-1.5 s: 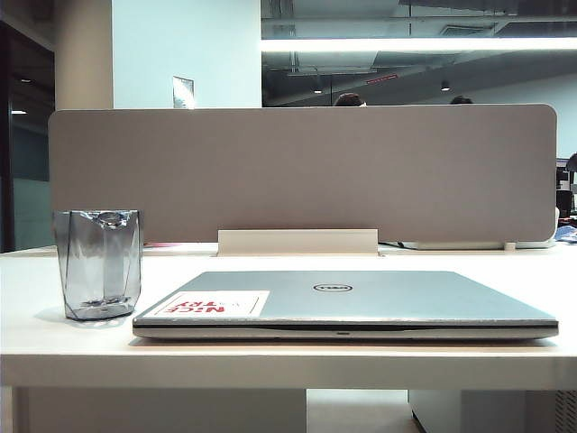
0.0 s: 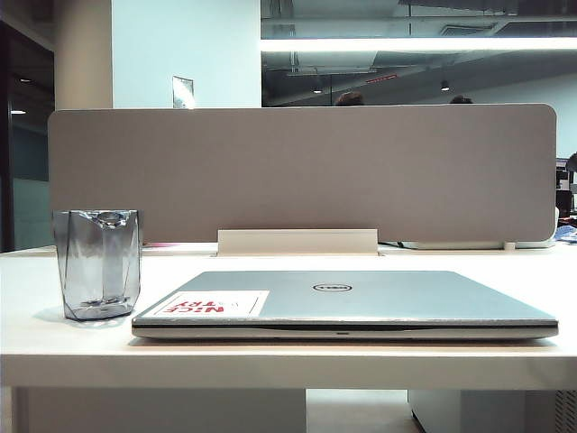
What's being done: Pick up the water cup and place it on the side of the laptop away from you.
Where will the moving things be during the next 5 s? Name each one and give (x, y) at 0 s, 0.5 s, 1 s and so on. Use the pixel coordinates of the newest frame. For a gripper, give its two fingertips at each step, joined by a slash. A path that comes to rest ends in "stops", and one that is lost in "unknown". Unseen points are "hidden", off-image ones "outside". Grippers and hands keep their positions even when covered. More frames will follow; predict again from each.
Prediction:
clear plastic cup with handle: (97, 263) (97, 263) (97, 263) (97, 263) (95, 263) (90, 261) (132, 223) (223, 151) (307, 185) (317, 226) (316, 239)
robot's left gripper: outside (41, 199)/(41, 199) (93, 259)/(97, 259) (102, 279)/(114, 280) (118, 259)/(124, 260) (122, 254)/(123, 254) (170, 202)/(171, 202) (262, 122)/(263, 122) (346, 168)/(347, 168) (357, 214)/(358, 214) (355, 229)/(356, 229)

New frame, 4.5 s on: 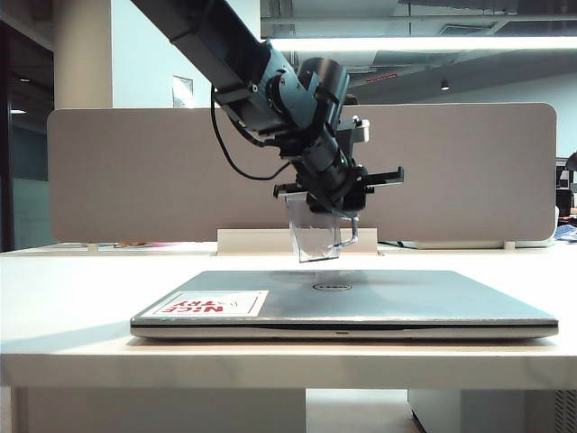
clear plastic cup with handle: (317, 226) (316, 238) (317, 243) stops
robot's left gripper: (357, 212)/(357, 212) (355, 229)/(356, 229) (356, 238)/(360, 238) (337, 233)/(354, 233) (330, 132)/(335, 131) (251, 35)/(253, 35) (125, 86)/(127, 86) (15, 137)/(18, 137) outside outside outside

